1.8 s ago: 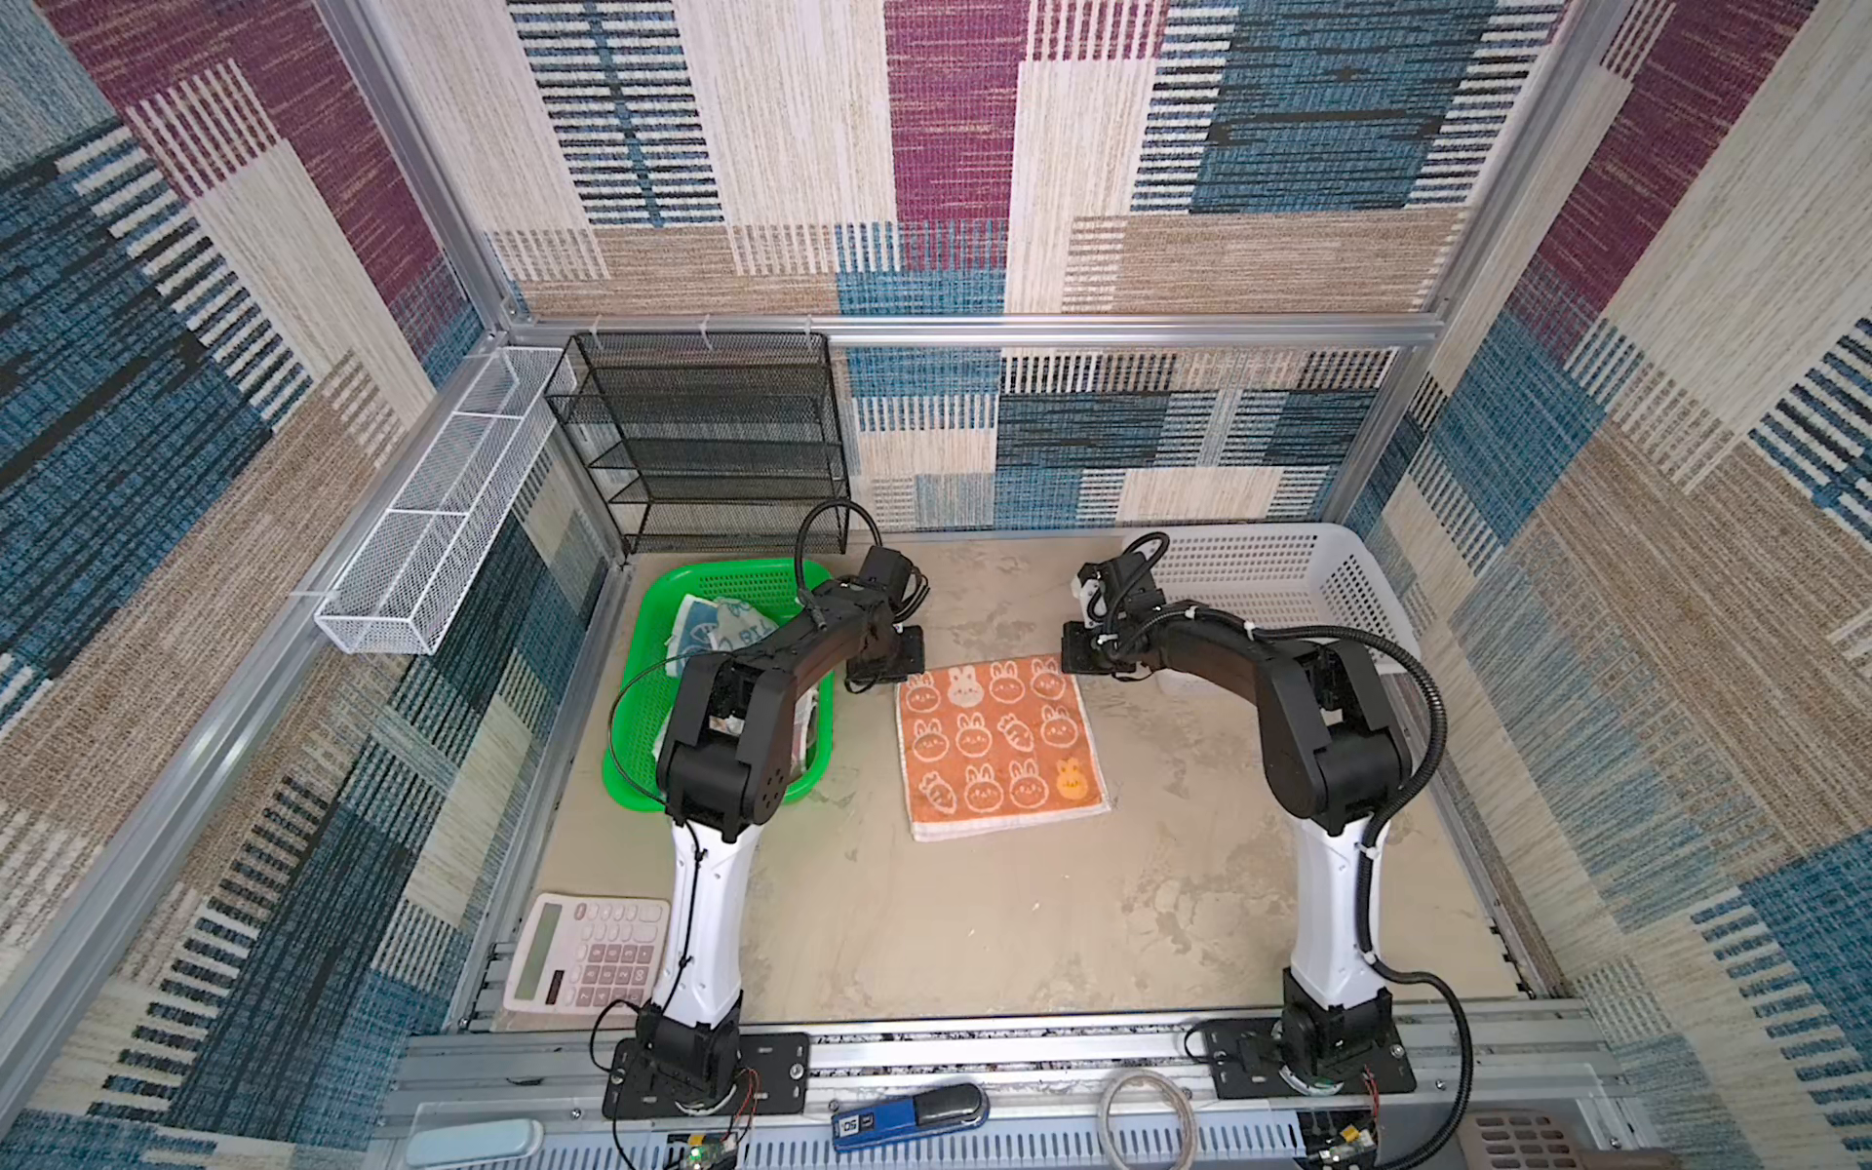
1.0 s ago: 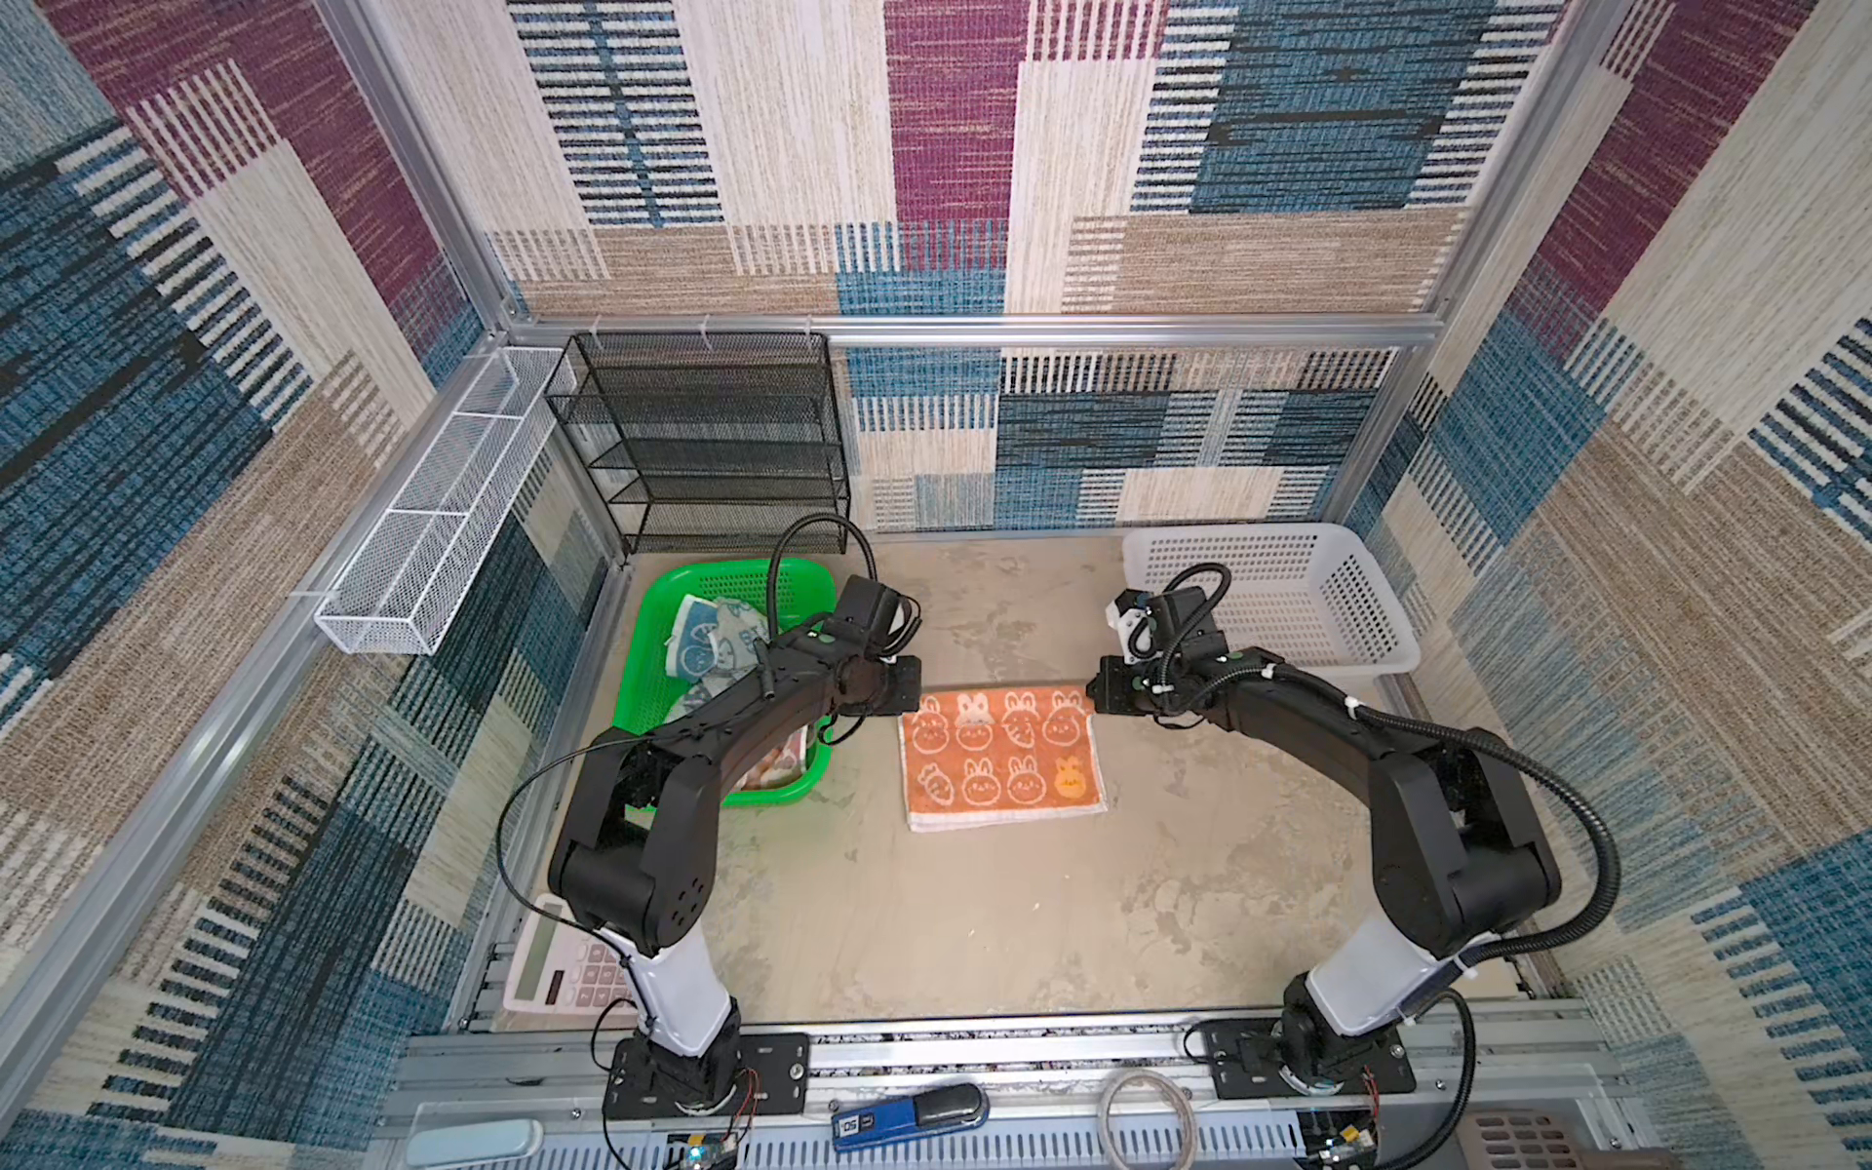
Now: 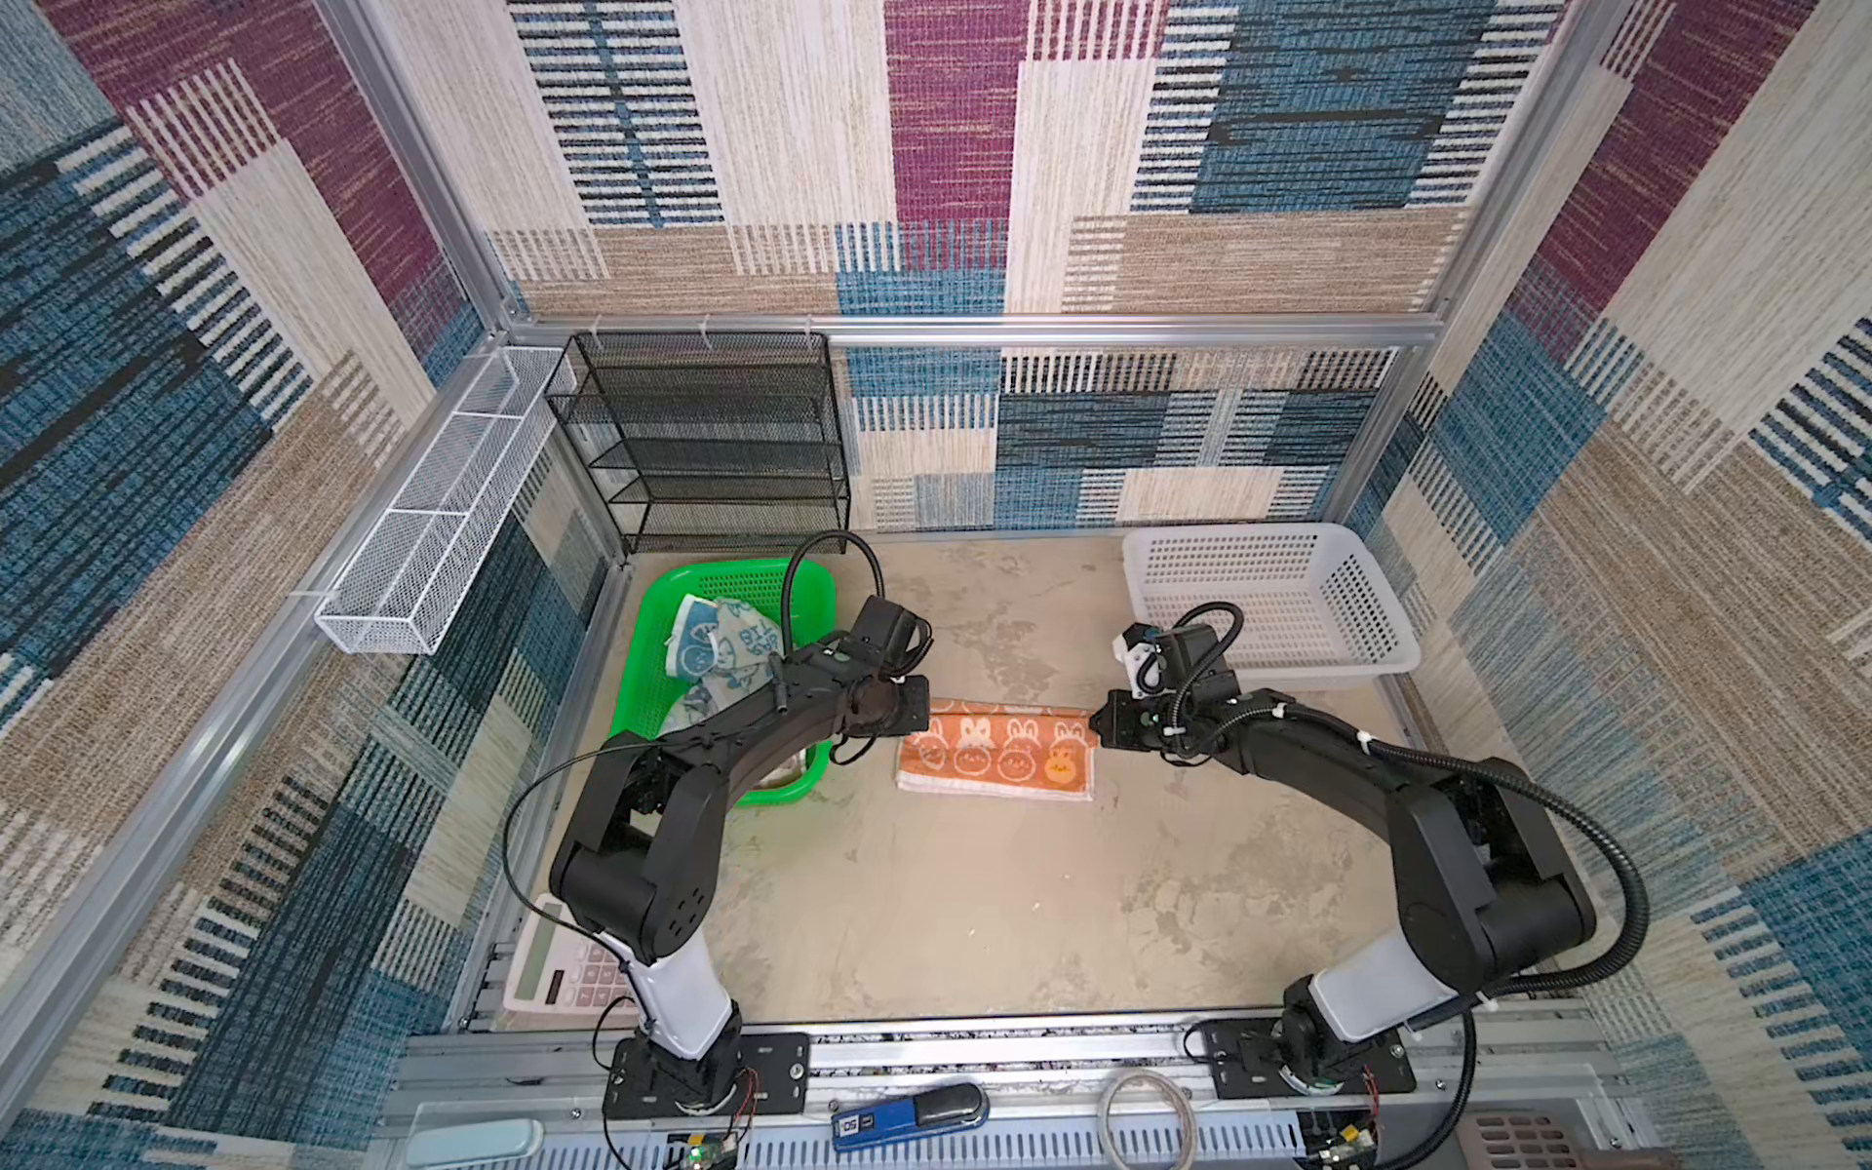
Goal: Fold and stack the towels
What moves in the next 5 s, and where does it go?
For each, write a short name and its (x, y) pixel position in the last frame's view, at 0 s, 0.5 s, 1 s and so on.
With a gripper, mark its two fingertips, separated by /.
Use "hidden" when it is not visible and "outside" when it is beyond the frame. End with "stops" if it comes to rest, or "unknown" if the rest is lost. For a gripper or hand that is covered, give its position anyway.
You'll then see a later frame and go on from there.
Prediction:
orange rabbit-print towel: (997, 749) (996, 755) (992, 756) (994, 763) (997, 766) (997, 763) (1006, 731) (1091, 608) (1138, 611) (1120, 620) (1103, 614)
white plastic basket: (1267, 600) (1267, 600) (1267, 600) (1267, 600) (1267, 600) (1267, 600) (1267, 600) (1267, 600) (1267, 600) (1261, 600) (1228, 600)
robot's left gripper: (908, 718)/(909, 718) (899, 748)/(901, 748) (881, 726)/(926, 723) (908, 772)/(971, 757) (920, 745)/(984, 737) (916, 772)/(981, 765) (924, 745)/(989, 739) (982, 631)/(1051, 637) (1004, 618)/(1071, 630) stops
robot's right gripper: (1090, 724)/(1092, 724) (1085, 771)/(1087, 772) (1054, 737)/(1100, 741) (1031, 780)/(1077, 790) (1058, 767)/(1115, 774) (1051, 765)/(1080, 768) (1061, 709)/(1064, 709) (1124, 581)/(1128, 581) (1187, 607)/(1190, 608) (1151, 620)/(1154, 621) (1137, 608)/(1140, 609)

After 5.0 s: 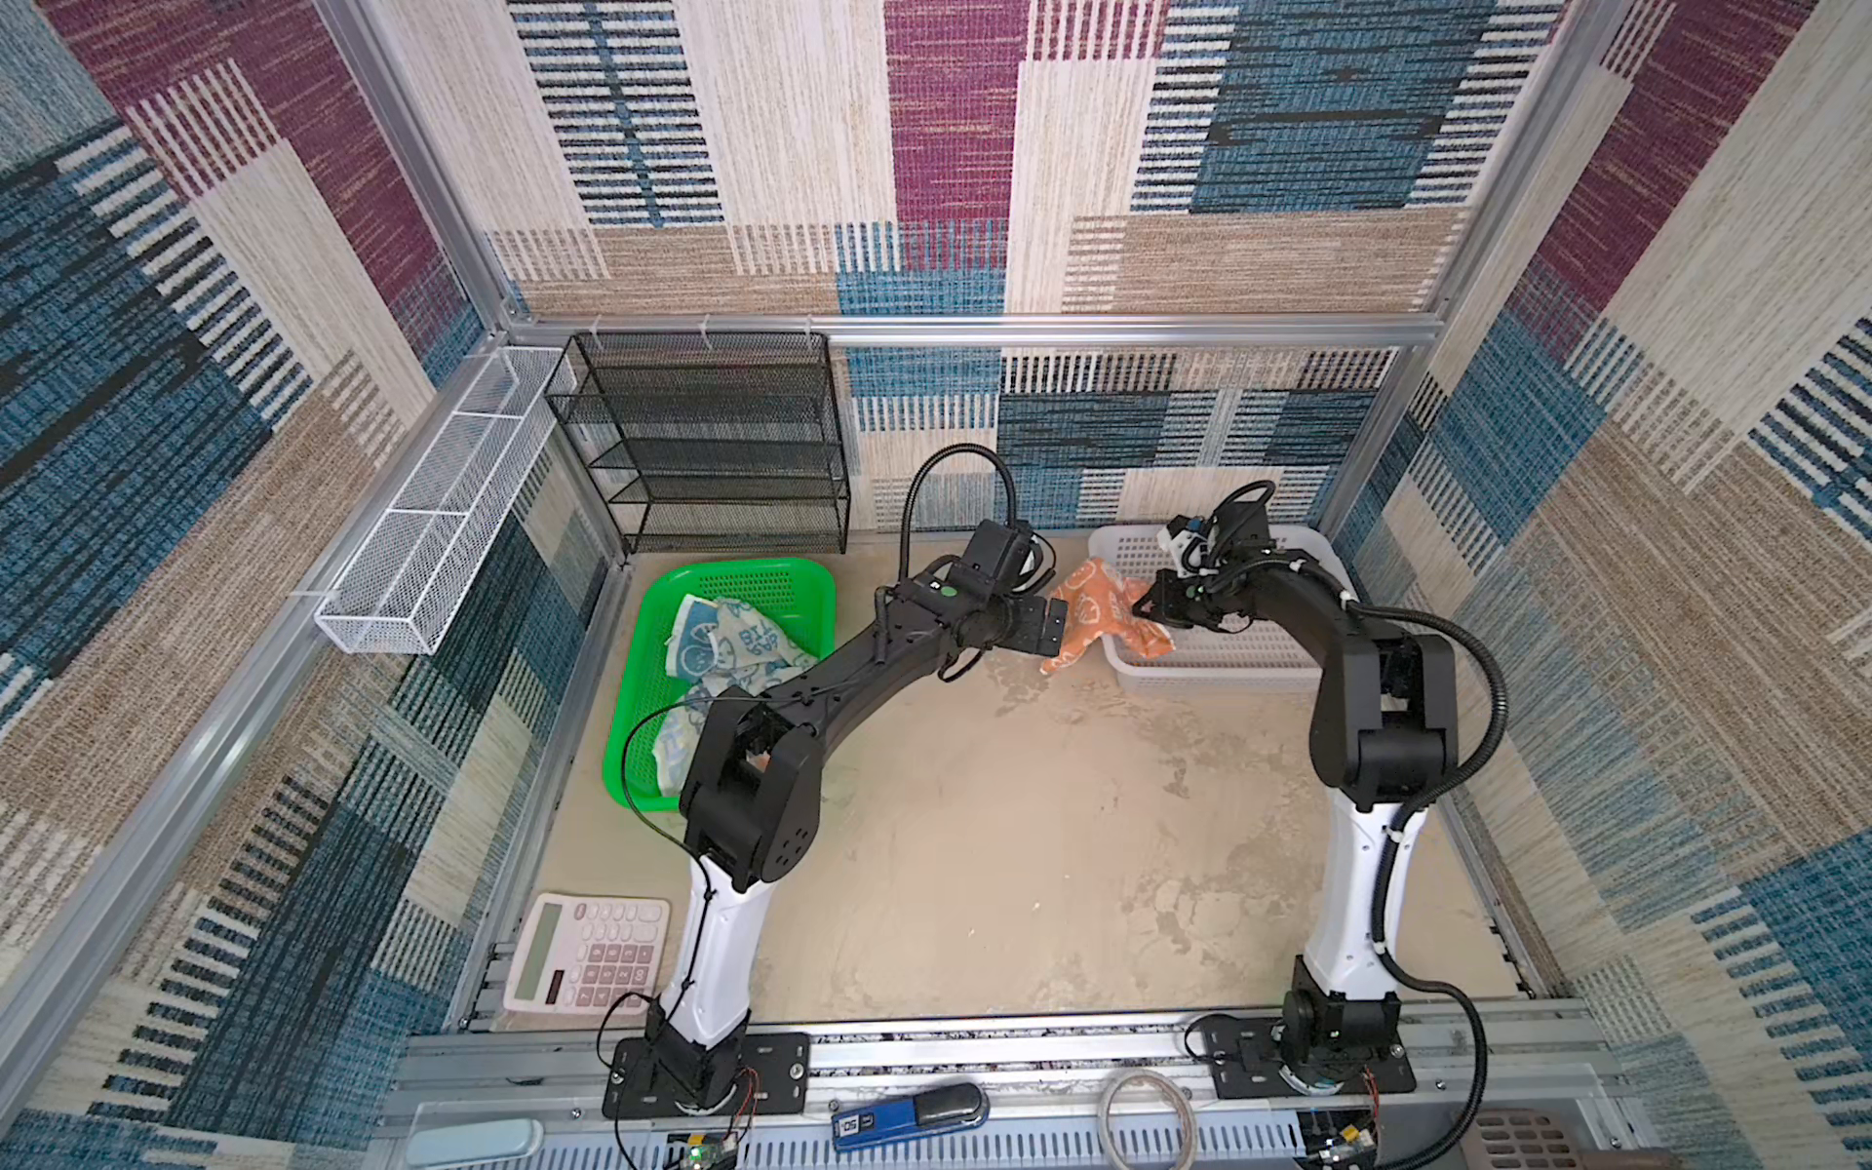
orange rabbit-print towel: (1103, 614) (1144, 608) (1114, 608) (1065, 603) (1109, 597) (1118, 609) (1120, 611) (1106, 617) (1109, 615) (1130, 618) (1149, 625)
white plastic basket: (1228, 600) (1261, 603) (1249, 600) (1179, 597) (1203, 599) (1220, 597) (1222, 597) (1212, 597) (1200, 598) stops
robot's left gripper: (995, 614)/(1063, 627) (998, 612)/(1066, 625) (998, 612)/(1065, 624) (978, 614)/(1047, 626) (984, 613)/(1053, 625) (1036, 615)/(1103, 621) (1064, 652)/(1116, 639) (1080, 656)/(1109, 646) (1077, 653)/(1093, 647) stops
robot's right gripper: (1137, 608)/(1140, 609) (1189, 605)/(1193, 606) (1135, 626)/(1138, 626) (1093, 590)/(1096, 591) (1151, 597)/(1154, 598) (1148, 624)/(1151, 624) (1144, 621)/(1147, 621) (1107, 626)/(1111, 627) (1121, 611)/(1124, 612) (1163, 619)/(1167, 620) (1202, 632)/(1206, 631)

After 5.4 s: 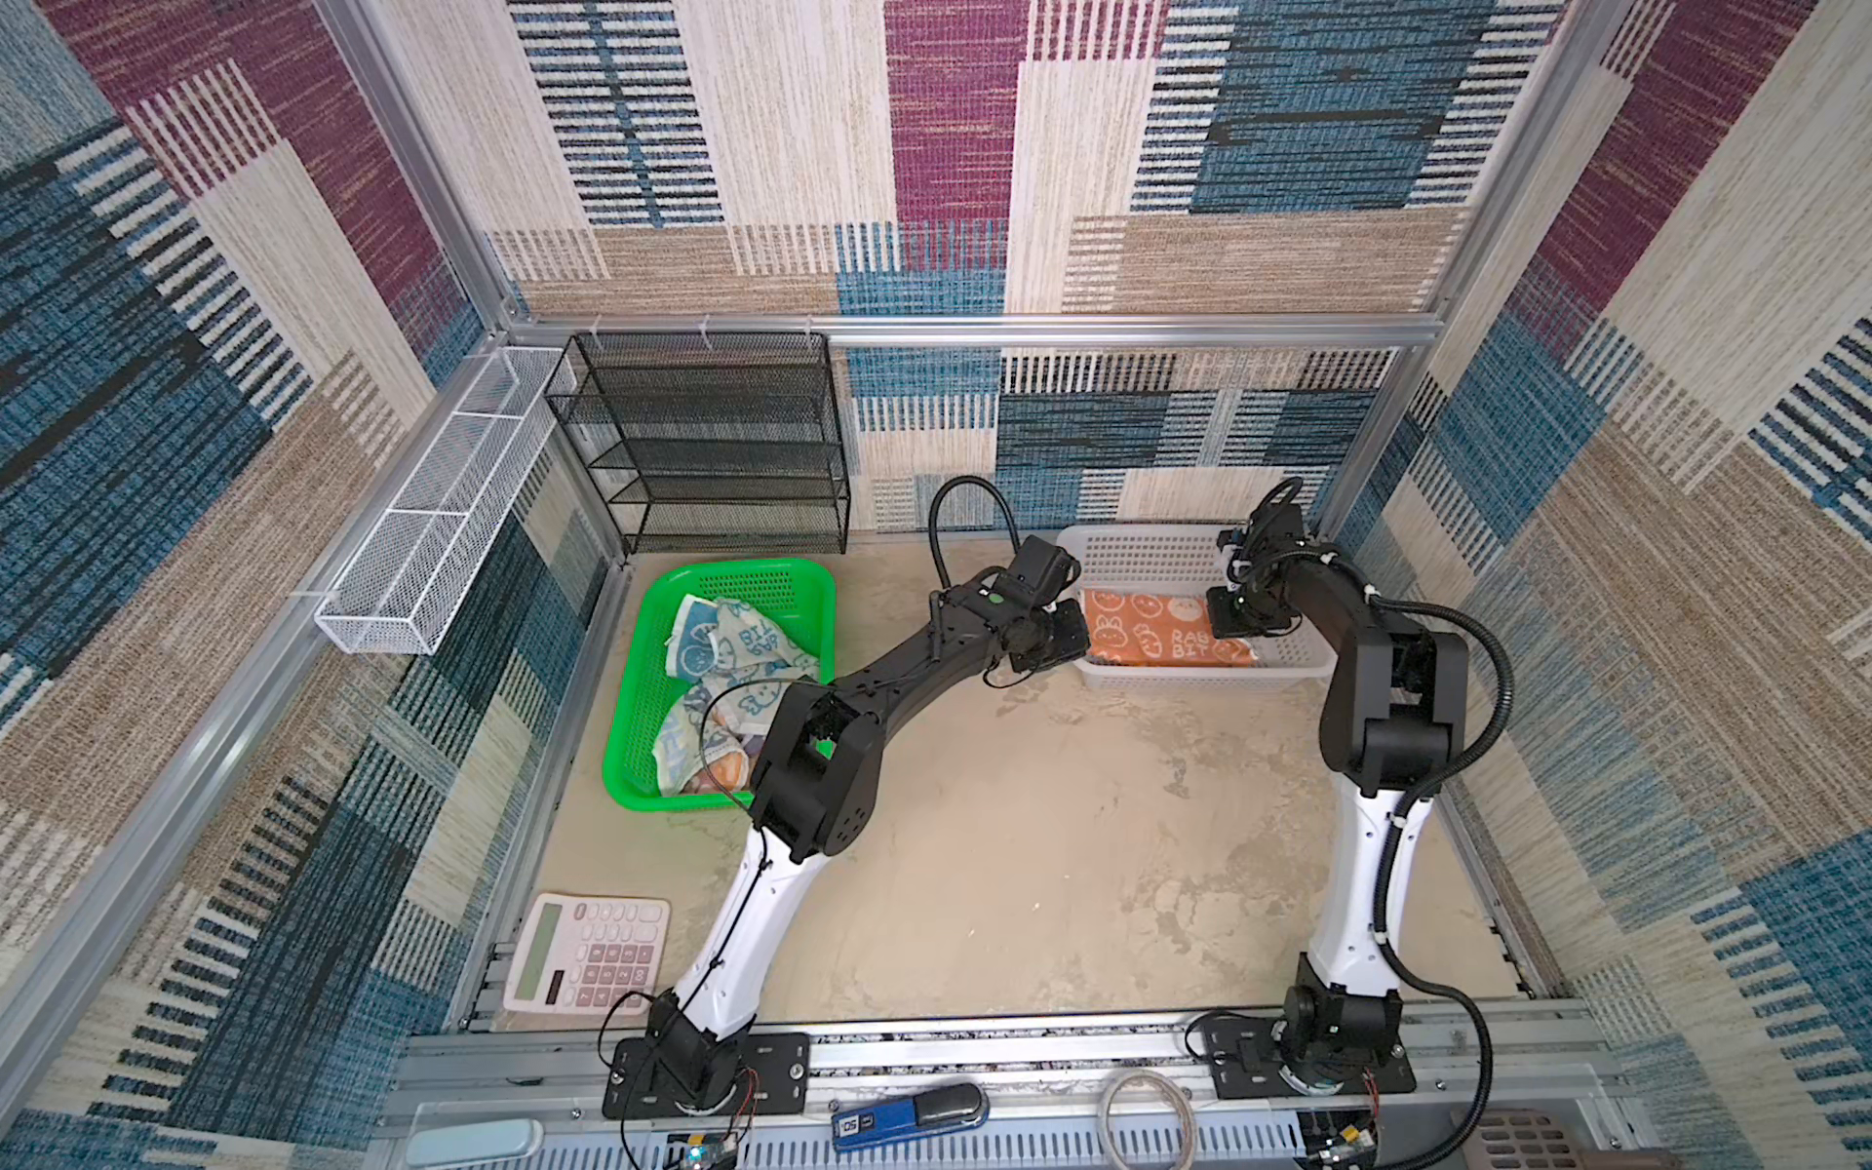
orange rabbit-print towel: (1164, 629) (1179, 626) (1208, 620) stops
white plastic basket: (1193, 600) (1205, 600) (1237, 597) stops
robot's left gripper: (1070, 651)/(1088, 644) (1082, 649)/(1104, 641) (1115, 645)/(1139, 636) (1057, 623)/(1125, 606) (809, 627)/(887, 612) (736, 745)/(789, 707) (768, 731)/(800, 703) (784, 699)/(789, 695) (775, 721)/(788, 704) (750, 747)/(763, 723) (747, 730)/(754, 716)
robot's right gripper: (1222, 626)/(1226, 626) (1210, 611)/(1264, 607) (1207, 560)/(1273, 569) (1170, 539)/(1229, 555) (1027, 564)/(1084, 552) (918, 640)/(968, 607) (920, 646)/(971, 613) (920, 649)/(971, 616) (920, 651)/(971, 618) (910, 658)/(959, 623) (909, 659)/(957, 624)

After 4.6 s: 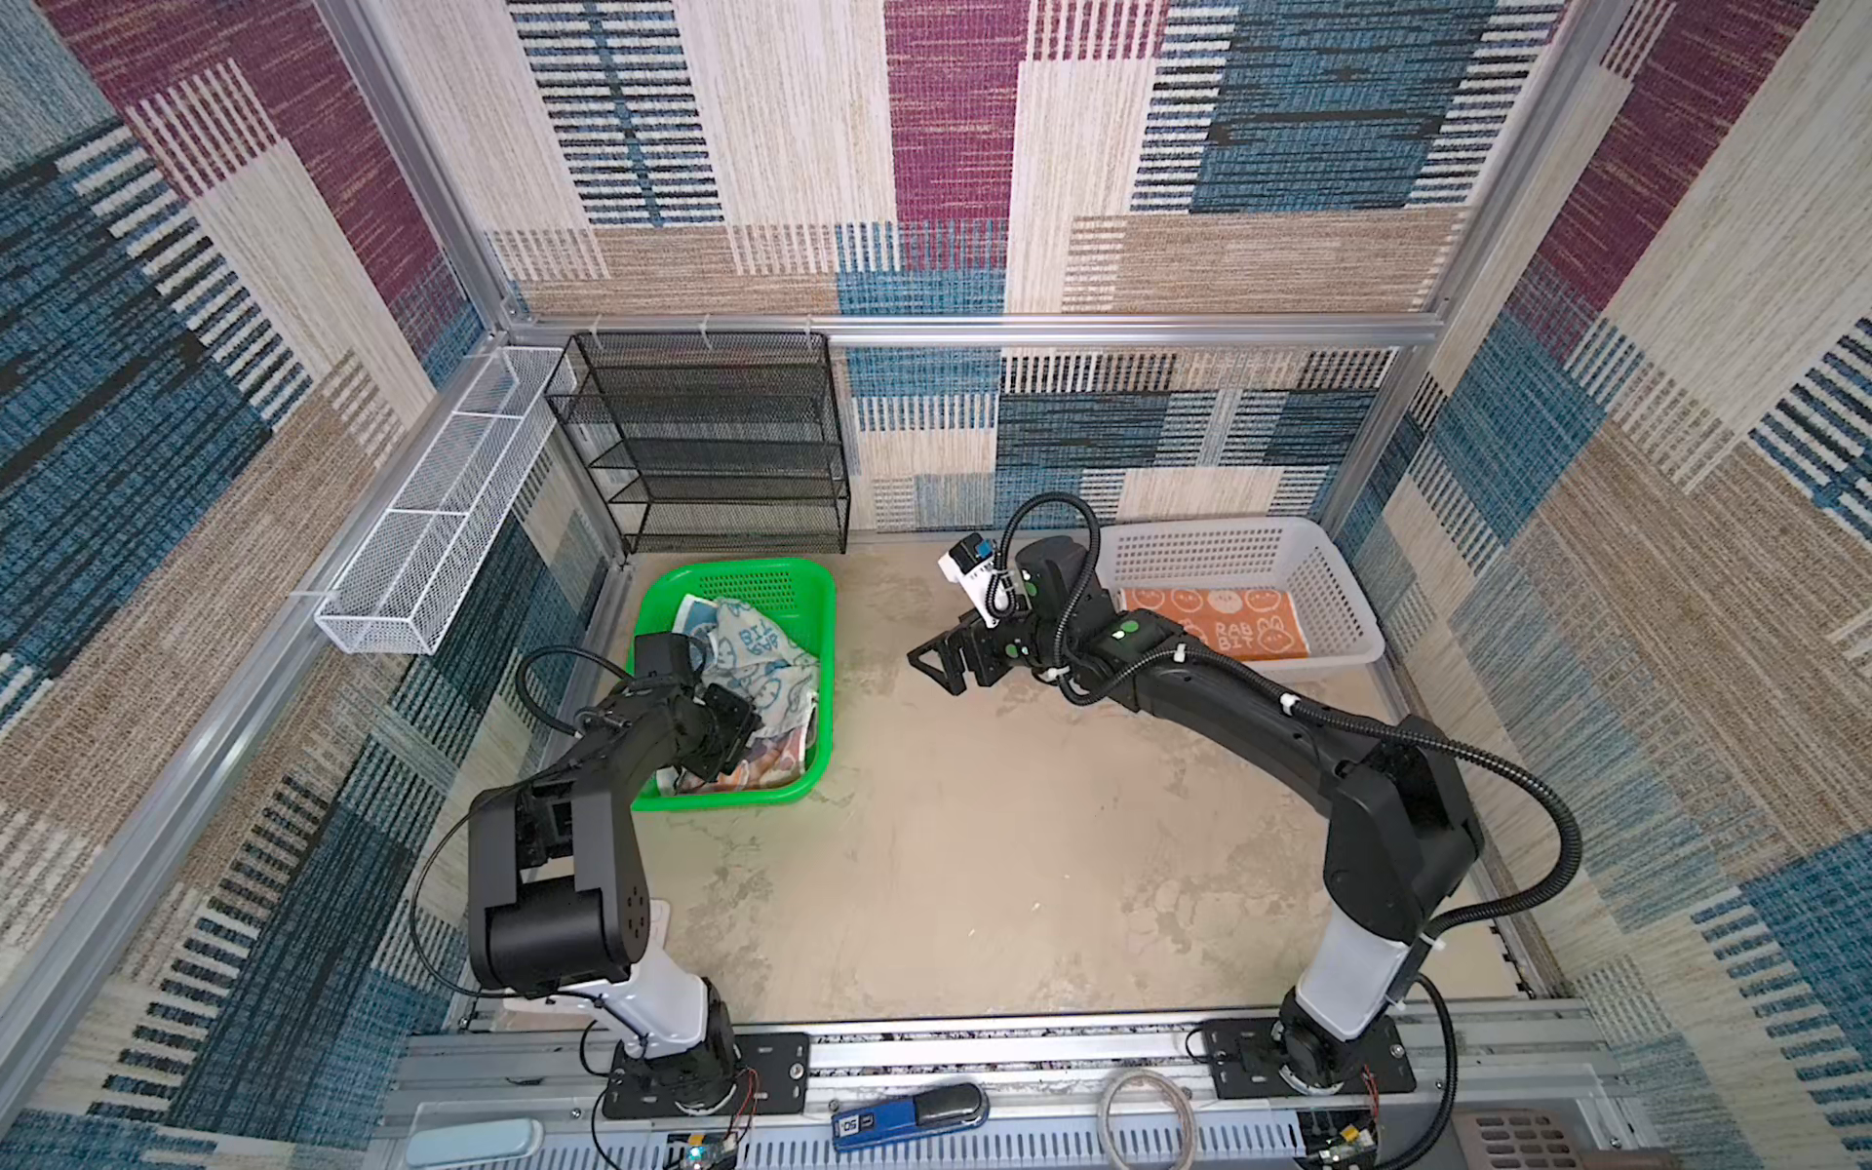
blue rabbit-print towel: (740, 667) (742, 667) (768, 655) (847, 632) (983, 648) (1075, 710) (1058, 730) stops
robot's left gripper: (747, 749)/(760, 725) (747, 720)/(752, 712) (750, 642)/(751, 640) (922, 531)/(924, 530) (1096, 514)/(1097, 513) (1075, 541)/(1076, 540) (941, 706)/(942, 704) (951, 691)/(953, 690) (951, 692)/(952, 691) (954, 694)/(958, 689) (952, 694)/(978, 666)
robot's right gripper: (910, 658)/(959, 623) (909, 660)/(957, 625) (912, 650)/(962, 616) (1006, 612)/(1068, 600) (1104, 621)/(1171, 624) (1123, 618)/(1192, 623) (1021, 714)/(1079, 694) (976, 773)/(1026, 742) (942, 755)/(983, 738) (999, 716)/(1001, 715) (1063, 714)/(1066, 713)

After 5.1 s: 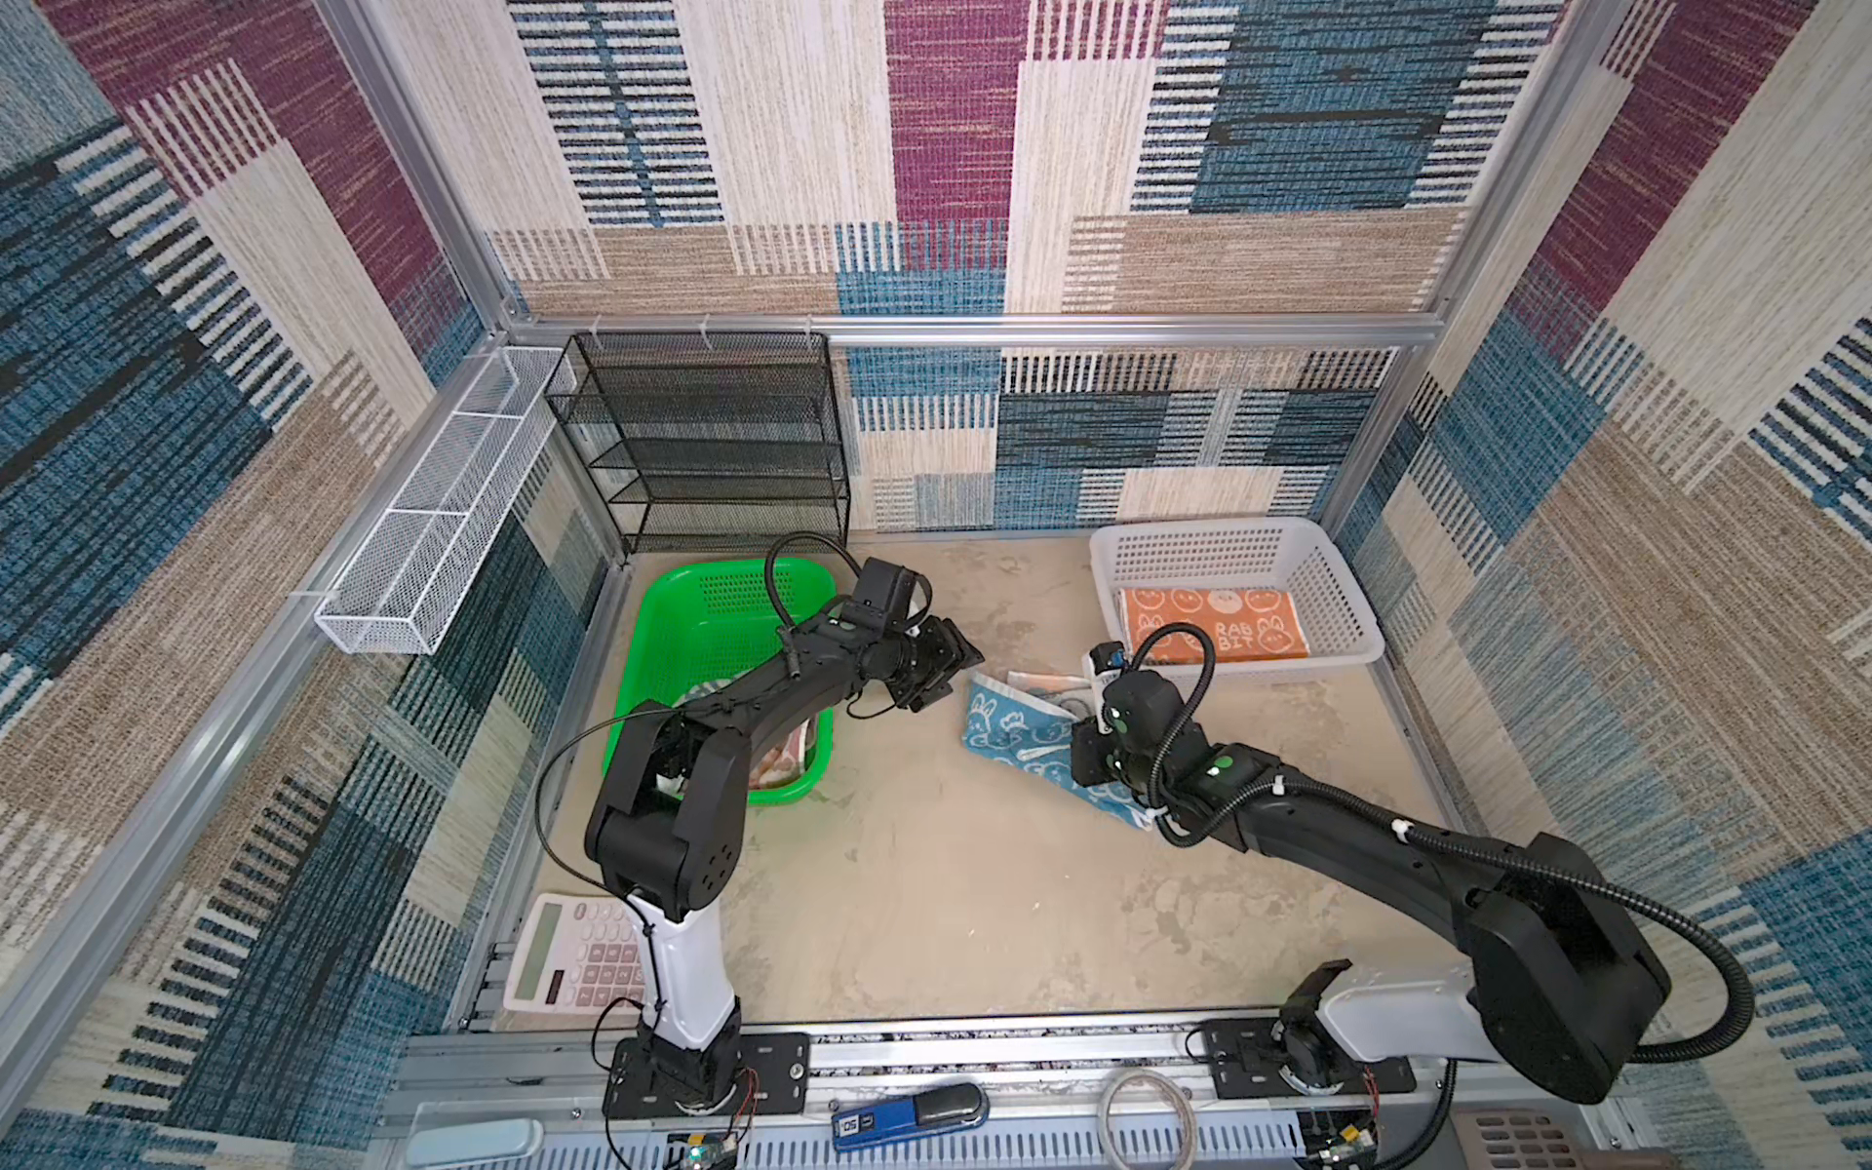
blue rabbit-print towel: (1053, 740) (1053, 740) (1056, 743) (1059, 747) (1047, 708) (994, 598) (1000, 617) (997, 673) (997, 675) (1000, 691) (1003, 709)
robot's left gripper: (952, 688)/(983, 659) (971, 701)/(1009, 674) (955, 723)/(989, 703) (965, 721)/(975, 716) (948, 651)/(950, 650) (880, 484)/(883, 483) (870, 539)/(875, 537) (874, 463)/(878, 462) (894, 528)/(896, 527) (909, 577)/(912, 576) (917, 676)/(920, 675)
robot's right gripper: (1074, 731)/(1076, 730) (1093, 762)/(1096, 762) (1103, 753)/(1105, 753) (1104, 753)/(1108, 752) (1094, 671)/(1097, 670) (1103, 511)/(1107, 510) (1155, 566)/(1158, 564) (1144, 471)/(1148, 470) (1074, 524)/(1077, 524) (1085, 576)/(1088, 576) (1099, 675)/(1102, 675)

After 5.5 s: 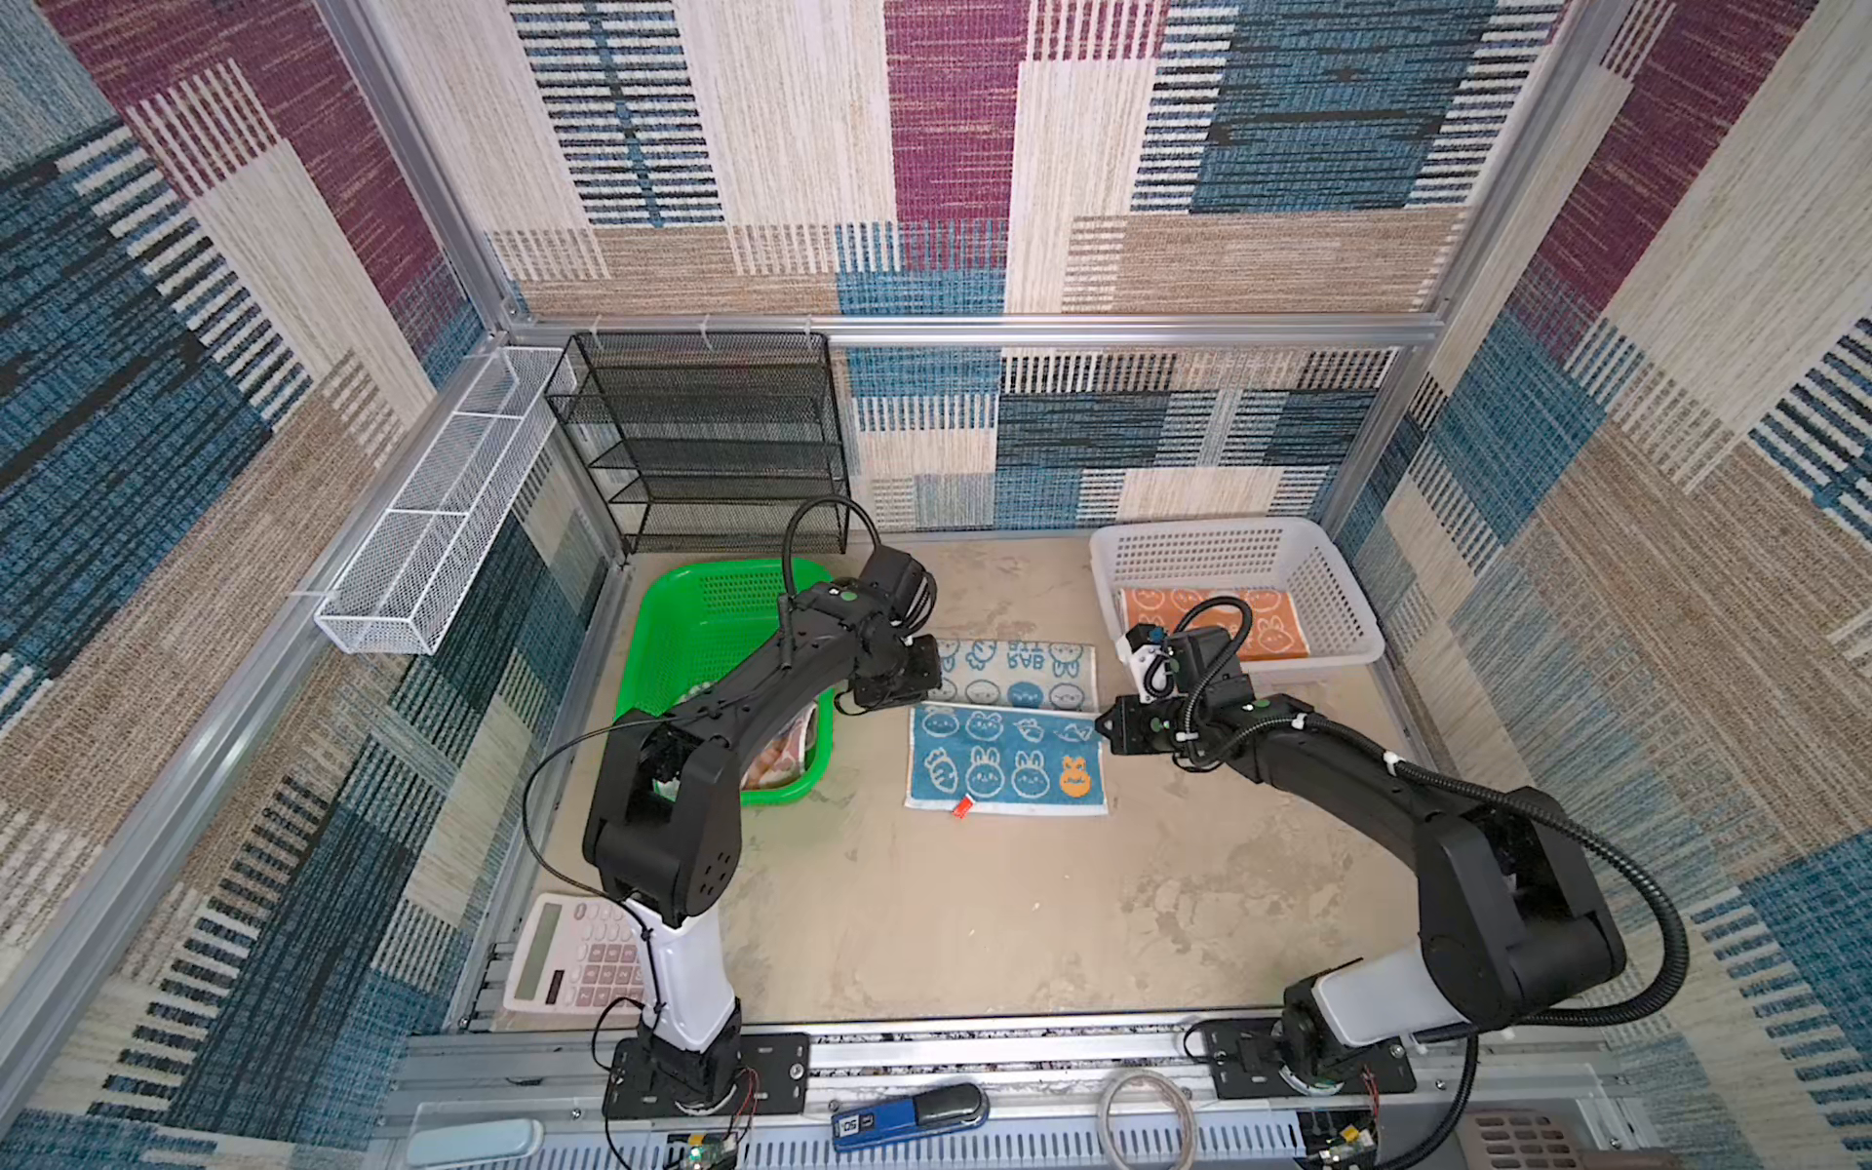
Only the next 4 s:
robot's left gripper: (919, 696)/(922, 695) (920, 741)/(923, 741) (914, 694)/(918, 693) (915, 749)/(918, 749) (918, 738)/(921, 737) (921, 759)/(924, 758) (923, 785)/(928, 784) (932, 773)/(968, 774) (864, 728)/(942, 735)
robot's right gripper: (1101, 725)/(1104, 725) (1093, 756)/(1096, 756) (1095, 710)/(1097, 710) (1094, 772)/(1097, 772) (1095, 755)/(1098, 755) (1104, 776)/(1106, 776) (1100, 793)/(1113, 794) (1091, 768)/(1138, 770) (1051, 792)/(1107, 795)

